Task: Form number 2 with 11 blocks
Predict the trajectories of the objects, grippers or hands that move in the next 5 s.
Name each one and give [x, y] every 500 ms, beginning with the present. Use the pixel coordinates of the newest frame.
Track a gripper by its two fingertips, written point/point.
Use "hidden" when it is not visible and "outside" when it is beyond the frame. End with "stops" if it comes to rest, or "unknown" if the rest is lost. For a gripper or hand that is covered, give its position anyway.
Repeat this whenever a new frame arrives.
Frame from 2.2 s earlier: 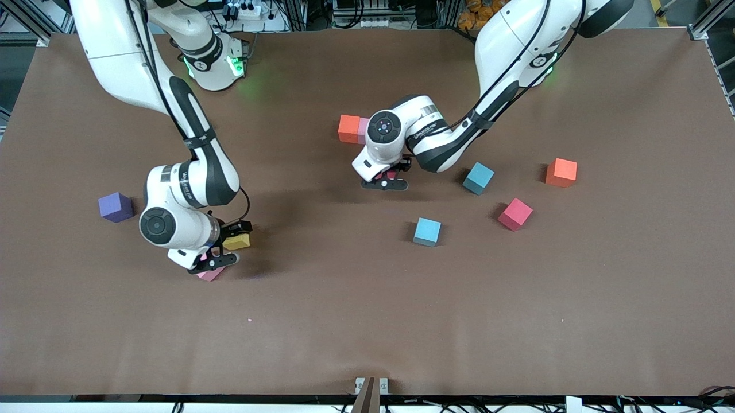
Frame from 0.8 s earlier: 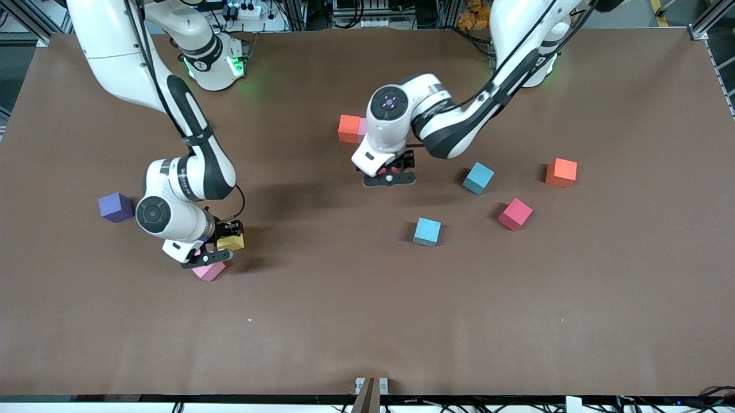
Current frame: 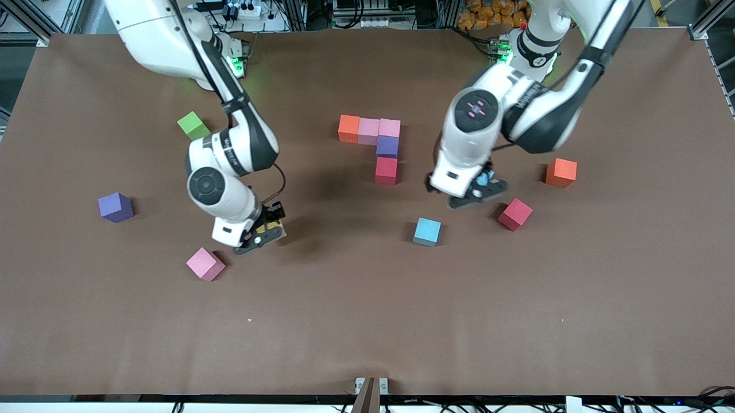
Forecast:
yellow block: [271, 228] [298, 219] [337, 191] [346, 185] [356, 179] [361, 173] stops
red block: [514, 213] [514, 213] [514, 213] [514, 213] [514, 213] [513, 213] [513, 212] [513, 211] [486, 207] [452, 191] [410, 173]
robot's left gripper: [438, 190]/[472, 179] [504, 205]/[538, 197] [514, 206]/[542, 193] [513, 214]/[537, 196] [512, 216]/[534, 198] [512, 221]/[533, 201] [509, 222]/[530, 202] [506, 219]/[521, 206] [484, 214]/[496, 201] [447, 199]/[457, 184] [412, 172]/[421, 154]
robot's right gripper: [260, 230]/[276, 222] [286, 220]/[300, 208] [327, 195]/[336, 180] [338, 189]/[342, 173] [352, 186]/[354, 170] [357, 181]/[359, 166] [359, 179]/[360, 163] [358, 182]/[361, 157] [353, 181]/[358, 154] [319, 208]/[332, 179] [274, 238]/[295, 211]

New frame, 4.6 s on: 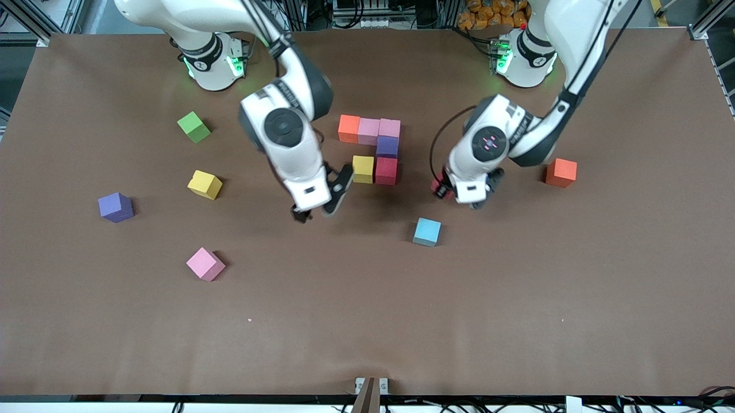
red block: [444, 187] [402, 170] [359, 153] [339, 156] [334, 163] [333, 167] [336, 170] [340, 170] [343, 169] stops
robot's left gripper: [440, 192]/[450, 177] [400, 168]/[408, 150] [354, 160]/[357, 140] [337, 164]/[338, 145] [332, 172]/[333, 154] [331, 176]/[331, 159] [335, 179]/[335, 162] [339, 178]/[340, 162] [341, 177]/[342, 162] [343, 178]/[345, 162] [347, 179]/[348, 163]
robot's right gripper: [310, 215]/[325, 186] [267, 242]/[290, 215] [251, 252]/[276, 227] [218, 256]/[246, 235] [195, 248]/[224, 229] [175, 242]/[206, 227] [174, 240]/[204, 225] [174, 234]/[205, 222] [182, 219]/[213, 216] [178, 198]/[205, 207] [186, 188]/[211, 199]

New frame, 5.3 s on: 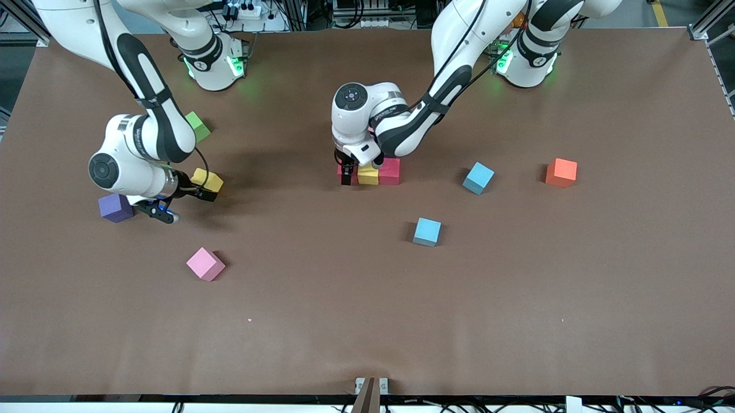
yellow block: [207, 182] [208, 179] [209, 180] [209, 179] [209, 179] [219, 184] [251, 194] [300, 201] [333, 200] hidden hidden
light blue block: [427, 232] [427, 232] [427, 232] [427, 232] [427, 232] [427, 232] [427, 232] [428, 233] [428, 235] [444, 250] [471, 268]
robot's left gripper: [346, 182]/[348, 158] [328, 169]/[332, 144] [351, 193]/[360, 166] [380, 224]/[402, 203] [396, 232]/[425, 220] [408, 230]/[439, 230] [411, 229]/[442, 233] [413, 229]/[443, 233] [419, 233]/[438, 233] [429, 253]/[450, 249] [461, 268]/[481, 262]
robot's right gripper: [190, 184]/[214, 195] [190, 180]/[215, 190] [187, 179]/[213, 187] [188, 176]/[213, 183] [194, 176]/[218, 184] [209, 180]/[224, 183] [245, 199]/[264, 198] [292, 209]/[311, 207] [328, 202]/[347, 199] [333, 198]/[351, 196] [335, 198]/[353, 197]

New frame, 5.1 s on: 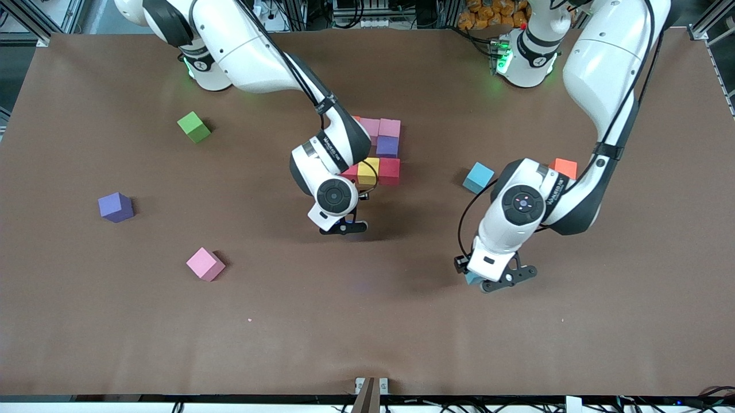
light blue block: [475, 271] [477, 272] [479, 273] [472, 264] hidden hidden hidden hidden [398, 207] [385, 213] [372, 218]
robot's left gripper: [465, 271]/[485, 264] [467, 272]/[487, 265] [469, 273]/[488, 266] [461, 262]/[481, 255] [441, 243]/[461, 238] [422, 231]/[443, 226] [408, 218]/[429, 215] [405, 211]/[426, 208] [383, 200]/[405, 198] [374, 212]/[395, 210] [360, 219]/[381, 218]
robot's right gripper: [336, 197]/[354, 196] [339, 194]/[357, 193] [341, 192]/[358, 191] [341, 191]/[359, 189] [341, 190]/[358, 189] [341, 190]/[358, 188] [335, 190]/[363, 188] [331, 194]/[362, 192] [280, 221]/[312, 221] [209, 260]/[239, 246] [201, 279]/[226, 257]

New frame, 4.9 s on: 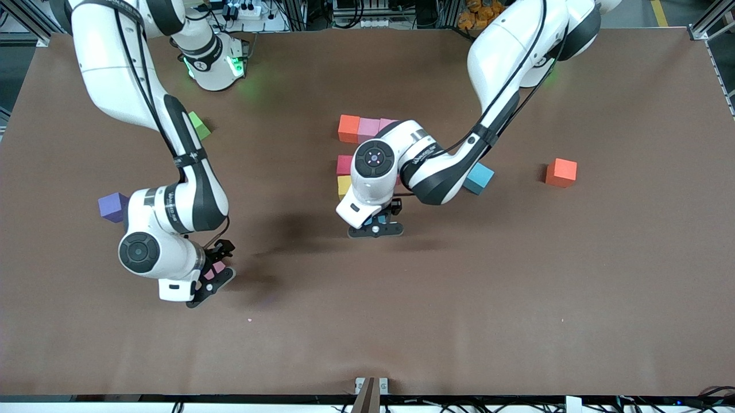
light blue block: [373, 218] [367, 219] [363, 219] [361, 218] [359, 217] [353, 212] [353, 213] [350, 212] [347, 210] stops
pink block: [206, 264] [206, 264] [206, 264] [206, 264] [206, 268] [216, 275] [218, 276] [218, 276] [218, 276] [218, 276] [246, 270]
robot's left gripper: [361, 218]/[382, 216] [355, 221]/[375, 221] [345, 216]/[365, 215] [346, 215]/[365, 214] [344, 214]/[363, 213] [341, 209]/[360, 209] [340, 211]/[359, 209] [337, 210]/[355, 209] [334, 210]/[355, 209] [331, 206]/[361, 204] [364, 192]/[398, 185]
robot's right gripper: [202, 276]/[228, 255] [189, 283]/[212, 258] [192, 278]/[214, 254] [191, 276]/[213, 253] [196, 273]/[210, 259] [206, 280]/[219, 265] [207, 281]/[220, 266] [207, 281]/[220, 266] [207, 281]/[220, 265] [207, 281]/[220, 265] [231, 276]/[244, 261]

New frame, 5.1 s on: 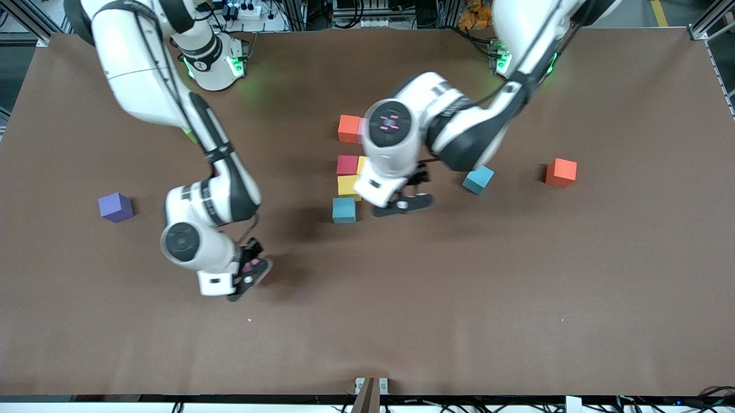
pink block: [253, 268] [296, 242] [325, 224] [354, 205] [372, 204] [374, 208] [373, 209] [371, 209] stops
robot's left gripper: [377, 193]/[412, 185] [448, 195]/[483, 188] [481, 189]/[514, 191] [485, 185]/[517, 191] [471, 172]/[501, 181] [471, 166]/[500, 177] [469, 164]/[497, 176] [467, 165]/[494, 177] [463, 167]/[490, 179] [466, 171]/[483, 179] [468, 179]/[485, 185]
robot's right gripper: [241, 274]/[255, 259] [283, 243]/[300, 231] [332, 200]/[352, 197] [354, 186]/[373, 190] [369, 193]/[381, 208] [372, 199]/[374, 217] [379, 200]/[380, 217] [376, 200]/[376, 217] [372, 201]/[372, 218] [369, 203]/[370, 220] [371, 197]/[372, 225]

